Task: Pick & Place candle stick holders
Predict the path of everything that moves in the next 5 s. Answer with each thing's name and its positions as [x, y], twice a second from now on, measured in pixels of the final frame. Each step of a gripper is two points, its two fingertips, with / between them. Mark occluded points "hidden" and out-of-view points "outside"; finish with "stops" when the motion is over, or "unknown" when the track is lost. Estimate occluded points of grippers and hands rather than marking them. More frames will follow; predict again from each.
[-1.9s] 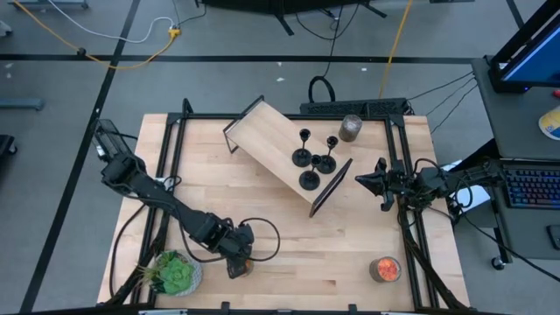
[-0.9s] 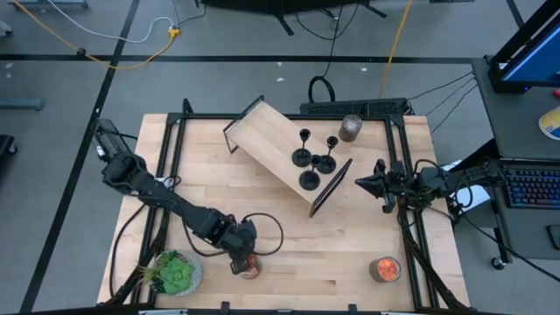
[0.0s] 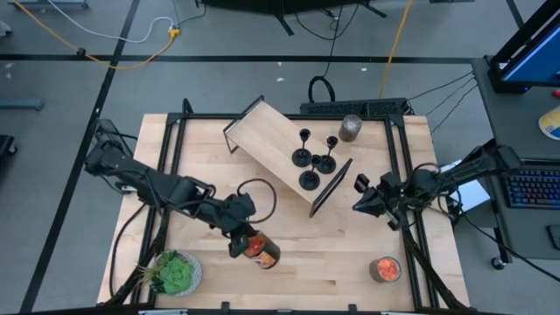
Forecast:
orange candle in glass jar: [262, 250] [264, 245] [264, 243] [262, 245] [263, 247] [269, 246] [274, 246] [280, 243] [285, 239] [289, 236] [289, 236]
robot's left gripper: [257, 233]/[257, 233] [258, 227]/[258, 227] [258, 223]/[258, 223] [254, 230]/[254, 230] [254, 230]/[254, 230] [259, 225]/[259, 225] [268, 228]/[268, 228] [279, 229]/[279, 229] [287, 224]/[287, 224] stops
robot's right gripper: [354, 207]/[354, 207] [319, 221]/[319, 220] [302, 234]/[299, 227] [293, 247]/[288, 231] [292, 244]/[287, 229] [291, 244]/[284, 220] [282, 245]/[278, 221] stops

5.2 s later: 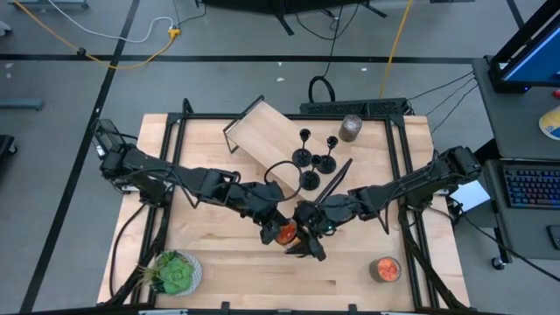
orange candle in glass jar: [290, 235] [290, 234] [291, 233] [296, 228] [306, 218] [323, 196] [353, 131] [357, 94] [349, 83] [333, 88] [320, 94]
robot's left gripper: [288, 225]/[288, 225] [288, 225]/[288, 225] [288, 222]/[289, 226] [281, 217]/[284, 226] [264, 198]/[269, 208] [258, 199]/[263, 210] [271, 188]/[277, 197] [273, 178]/[280, 184] stops
robot's right gripper: [283, 248]/[280, 229] [283, 247]/[281, 229] [283, 247]/[281, 229] [282, 245]/[281, 227] [284, 246]/[281, 228] [308, 215]/[304, 193] [340, 136]/[345, 116] [339, 97]/[352, 81] [333, 82]/[339, 71] [320, 92]/[319, 82] [309, 100]/[307, 90]

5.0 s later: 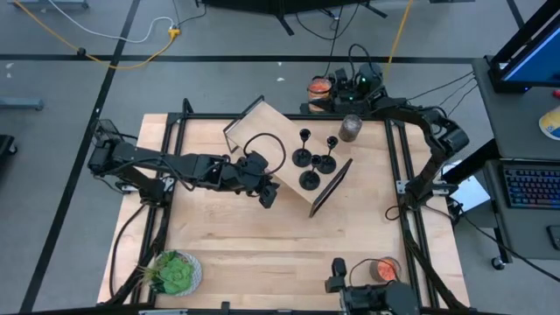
orange candle in glass jar: [320, 94] [307, 96] [297, 105] [295, 109] [291, 113] [287, 117] [285, 118] stops
robot's right gripper: [309, 100]/[307, 90] [298, 103]/[294, 93] [289, 111]/[285, 101] [286, 117]/[281, 107] [281, 120]/[278, 109] [276, 125]/[274, 113] [276, 125]/[274, 113] [276, 127]/[274, 114] [276, 127]/[274, 114] stops

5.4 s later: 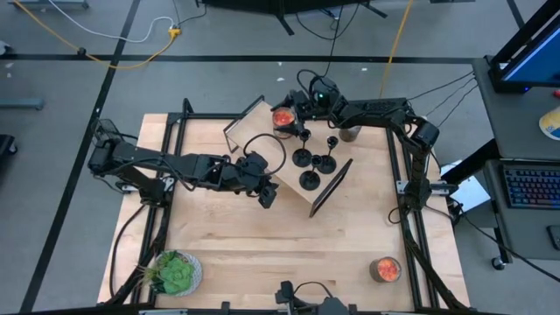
robot's right gripper: [273, 128]/[271, 111] [277, 119]/[274, 101] [282, 103]/[284, 84] [291, 86]/[297, 71] [292, 96]/[297, 89] [283, 109]/[285, 105] [279, 114]/[280, 110] [292, 97]/[295, 92] [346, 91]/[351, 87] [358, 96]/[370, 91] [355, 108]/[370, 104]

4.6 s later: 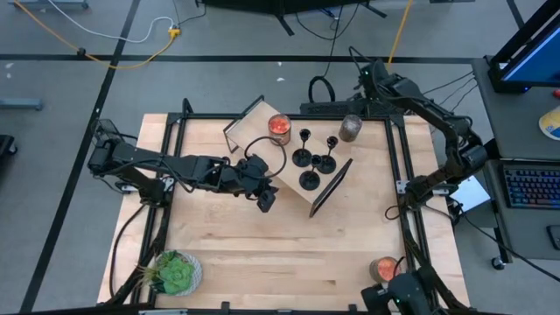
grey glass candle jar: [350, 128] [350, 128] [350, 128] [350, 128] [350, 128] [354, 129] [360, 130] [365, 131] [374, 147] [364, 171] [362, 199]
robot's left gripper: [272, 181]/[278, 188] [272, 180]/[279, 188] [272, 180]/[279, 188] [272, 180]/[279, 188] [272, 181]/[279, 188] [272, 181]/[279, 188] [272, 181]/[279, 188] [276, 180]/[283, 187] [276, 181]/[283, 188] [277, 189]/[283, 197] [276, 201]/[280, 210]
robot's right gripper: [359, 98]/[372, 93] [356, 110]/[371, 106] [355, 121]/[368, 117] [353, 122]/[362, 121] [356, 121]/[362, 120] [360, 129]/[360, 129] [365, 124]/[365, 124] [376, 126]/[376, 126] [385, 141]/[385, 141] [377, 163]/[377, 163] [372, 191]/[372, 191]

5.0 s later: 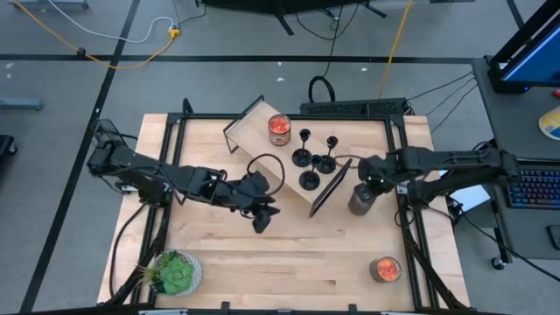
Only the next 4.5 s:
grey glass candle jar: [362, 199] [335, 233] [321, 248] [316, 250] [312, 253] [310, 257] [310, 260] [311, 260] [306, 255] [302, 252]
robot's left gripper: [276, 201]/[280, 210] [276, 219]/[278, 230] [294, 238]/[294, 250] [299, 246]/[301, 257] [300, 241]/[305, 262] [308, 244]/[313, 264] [311, 250]/[316, 267] [313, 249]/[318, 267] [312, 249]/[317, 265] [307, 249]/[314, 264]
robot's right gripper: [372, 191]/[372, 191] [348, 225]/[348, 225] [323, 242]/[323, 242] [322, 241]/[322, 241] [318, 242]/[318, 242] [315, 244]/[315, 244] [314, 244]/[315, 244] [313, 244]/[313, 244] [309, 240]/[309, 240] [310, 240]/[310, 240]

